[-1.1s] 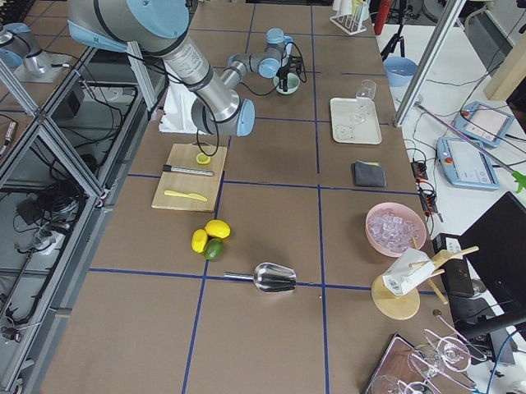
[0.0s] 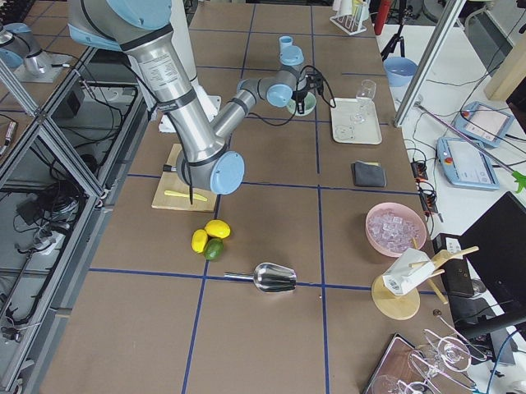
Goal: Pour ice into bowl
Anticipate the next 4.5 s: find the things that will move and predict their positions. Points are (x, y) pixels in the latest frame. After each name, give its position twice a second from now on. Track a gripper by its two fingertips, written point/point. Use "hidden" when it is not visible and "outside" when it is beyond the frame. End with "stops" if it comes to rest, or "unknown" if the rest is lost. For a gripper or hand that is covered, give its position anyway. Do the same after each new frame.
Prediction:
small pale green bowl: (302, 103) (294, 151) (287, 198) (280, 202) (274, 205) stops
robot's right gripper: (302, 114)/(302, 114) (304, 165)/(304, 165) (290, 208)/(291, 209) (280, 224)/(281, 226) (285, 226)/(290, 246) (294, 256)/(300, 284) (288, 256)/(291, 286) stops

